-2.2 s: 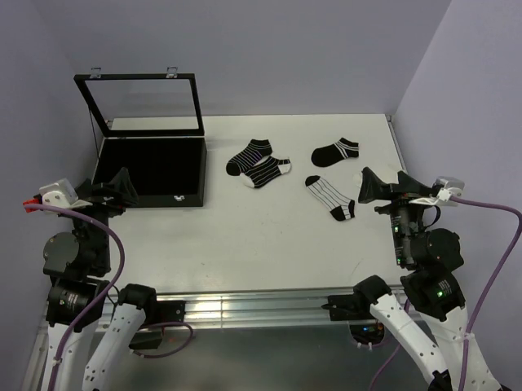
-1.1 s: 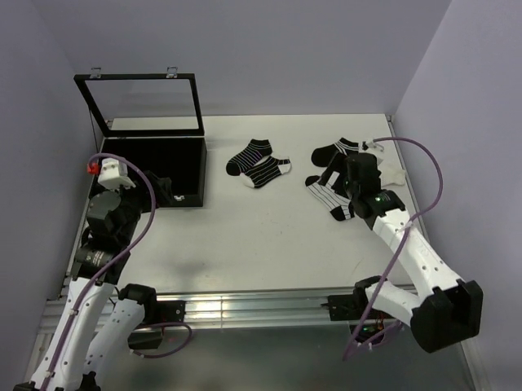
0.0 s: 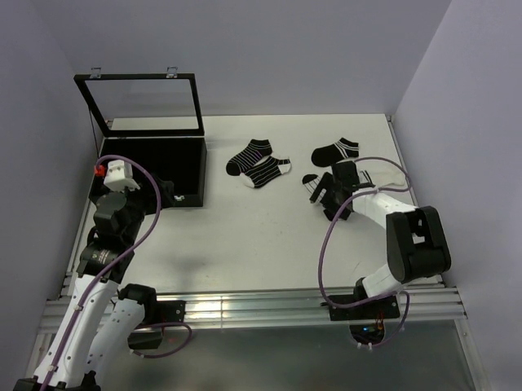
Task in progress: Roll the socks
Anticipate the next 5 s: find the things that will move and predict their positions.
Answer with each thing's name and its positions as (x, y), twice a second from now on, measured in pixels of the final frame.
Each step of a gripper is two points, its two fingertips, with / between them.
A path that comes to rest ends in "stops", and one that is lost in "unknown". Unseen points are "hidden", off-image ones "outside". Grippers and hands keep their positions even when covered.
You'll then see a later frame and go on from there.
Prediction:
white sock with thin black stripes: (327, 196) (289, 209) (279, 213) (277, 216) (272, 224) (269, 229) (270, 226) (275, 218) stops
robot's right gripper: (312, 202)/(332, 214) (259, 218)/(282, 225) (272, 206)/(292, 206) (289, 221)/(303, 221) (276, 237)/(290, 236) (261, 206)/(275, 200) (266, 211)/(278, 204) (280, 201)/(293, 200) (281, 193)/(294, 192) (258, 227)/(268, 221) (257, 238)/(267, 230)

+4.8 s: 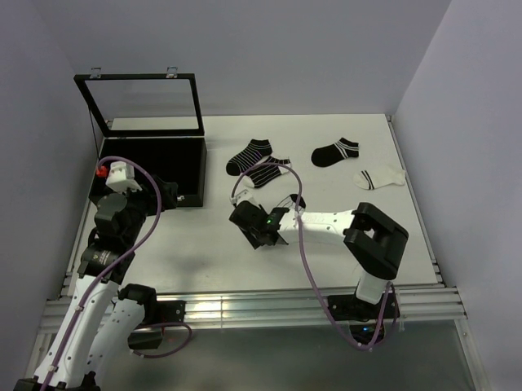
robot's left gripper: (147, 189)/(175, 183) (147, 189)/(175, 183) (148, 189)/(176, 183) (158, 190)/(184, 185) (184, 195)/(207, 190) (203, 210)/(224, 203) (189, 201)/(211, 192) stops
robot's right gripper: (257, 238)/(267, 230) (258, 238)/(267, 231) (260, 232)/(263, 231) (259, 231)/(259, 231) (252, 229)/(252, 229) (248, 230)/(250, 230) (244, 230)/(250, 227) (242, 232)/(249, 226) (244, 235)/(249, 230) stops

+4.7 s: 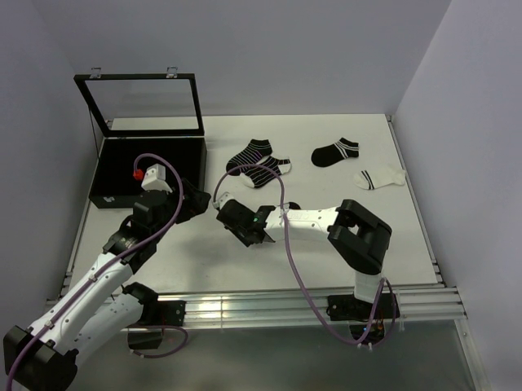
robot's left gripper: (186, 203)/(209, 194) (186, 203)/(208, 194) (186, 203)/(209, 194) (193, 208)/(214, 199) (208, 217)/(228, 206) (221, 222)/(238, 211) (235, 232)/(247, 223) (240, 231)/(248, 225) (245, 228)/(246, 227) stops
robot's right gripper: (247, 237)/(253, 230) (248, 237)/(253, 232) (251, 236)/(253, 234) (252, 234)/(252, 234) (252, 233)/(252, 233) (252, 234)/(252, 234) (252, 234)/(252, 234) (252, 234)/(252, 234) (252, 234)/(252, 234) (252, 229)/(256, 228) (256, 225)/(258, 225)

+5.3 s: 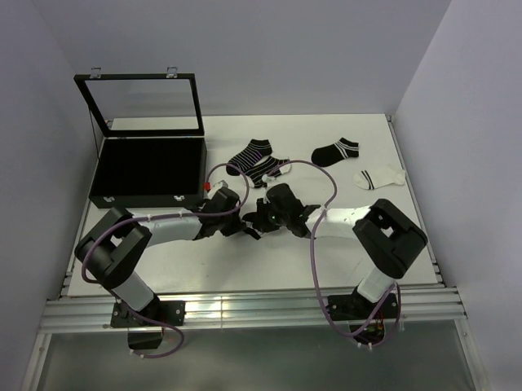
robot's right gripper: (253, 225)/(254, 225) (245, 222)/(246, 222) (242, 223)/(243, 223) (241, 223)/(242, 223) (239, 225)/(240, 225) (239, 225)/(241, 225) (247, 222)/(254, 220) (243, 235)/(250, 229) (243, 232)/(249, 227) (243, 236)/(250, 231) (245, 233)/(253, 228)

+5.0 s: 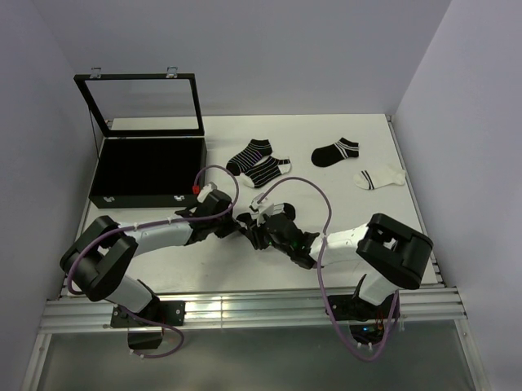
robot's right gripper: (245, 233)/(253, 228) (243, 237)/(252, 229) (244, 234)/(249, 229) (241, 237)/(252, 228) (243, 234)/(263, 219) (243, 240)/(258, 227) (240, 239)/(252, 227) (240, 235)/(251, 225) (241, 234)/(246, 229) (243, 232)/(243, 232) (242, 231)/(242, 231)

